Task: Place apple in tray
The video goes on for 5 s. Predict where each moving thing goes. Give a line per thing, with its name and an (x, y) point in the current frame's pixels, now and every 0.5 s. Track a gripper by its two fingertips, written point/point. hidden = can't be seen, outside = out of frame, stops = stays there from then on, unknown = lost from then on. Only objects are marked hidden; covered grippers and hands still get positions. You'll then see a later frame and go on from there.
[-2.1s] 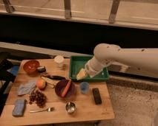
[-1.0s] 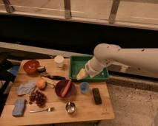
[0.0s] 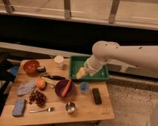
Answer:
robot's right gripper: (79, 77)/(92, 74) (65, 73)/(77, 68) (55, 72)/(68, 66) (53, 74)/(65, 68) (39, 78)/(51, 72) (33, 79)/(45, 73) (32, 80)/(43, 74) (32, 83)/(43, 77) (34, 83)/(45, 77) (35, 84)/(46, 78) (37, 84)/(48, 78)

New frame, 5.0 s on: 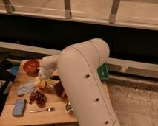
red-yellow apple: (41, 84) (40, 85) (39, 85) (38, 85) (39, 79) (48, 72) (59, 68) (62, 68) (66, 66) (74, 62) (77, 64)
robot's right gripper: (37, 84)/(48, 78) (36, 86)/(47, 81) (35, 87)/(44, 82) (38, 84)/(40, 83) (40, 77)/(41, 77) (50, 70)/(50, 70) (63, 67)/(64, 67) (65, 67)/(66, 67) (67, 65)/(68, 65) (78, 60)/(78, 60) (82, 64)/(88, 65)

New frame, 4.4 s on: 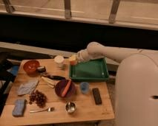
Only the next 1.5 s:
red-yellow apple: (73, 61) (76, 64) (79, 66) (82, 69)
robot's right gripper: (75, 60)/(76, 60) (82, 63)/(86, 64) (79, 66)/(90, 69) (79, 66)/(89, 69)

